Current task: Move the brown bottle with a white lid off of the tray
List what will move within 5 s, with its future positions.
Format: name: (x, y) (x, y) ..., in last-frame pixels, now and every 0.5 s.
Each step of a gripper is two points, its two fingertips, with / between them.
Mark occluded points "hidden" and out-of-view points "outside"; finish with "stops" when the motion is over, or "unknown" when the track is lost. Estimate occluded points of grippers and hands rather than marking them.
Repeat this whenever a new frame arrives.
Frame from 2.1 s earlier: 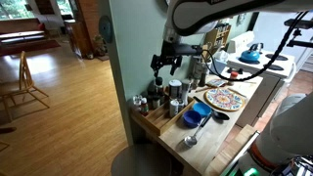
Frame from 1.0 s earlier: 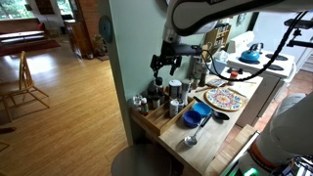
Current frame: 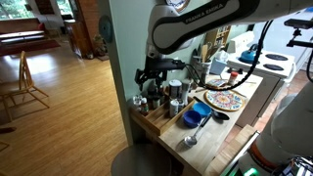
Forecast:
brown bottle with white lid: (144, 107) (144, 107) (144, 107) (144, 107) (144, 107) (145, 104) (145, 99) (146, 95) (152, 86) (162, 73) (170, 63)
gripper: (158, 88)/(142, 90) (158, 90)/(143, 93) (154, 94)/(139, 98) (150, 97)/(136, 101) (150, 96)/(136, 100) (147, 99)/(140, 101) (146, 99)/(141, 101) (147, 93)/(142, 95) (155, 73)/(150, 74) (174, 54)/(169, 53) (174, 54)/(169, 54)

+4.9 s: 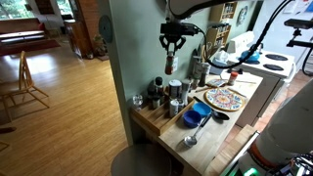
brown bottle with white lid: (169, 64) (178, 60) (187, 60) (188, 66) (190, 72) (190, 76) (189, 79) stops
gripper: (174, 54)/(168, 54) (184, 51)/(180, 50) (191, 52)/(187, 52) (191, 59)/(187, 58) (193, 65)/(189, 64) (193, 71)/(189, 70) (192, 73)/(189, 72) (192, 74)/(188, 73) (192, 73)/(186, 72) (195, 70)/(184, 68) (199, 63)/(188, 62)

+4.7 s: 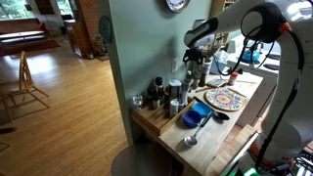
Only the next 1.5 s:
gripper: (197, 68)/(186, 67) (200, 59)/(188, 58) (204, 52)/(192, 52) (209, 49)/(199, 50)

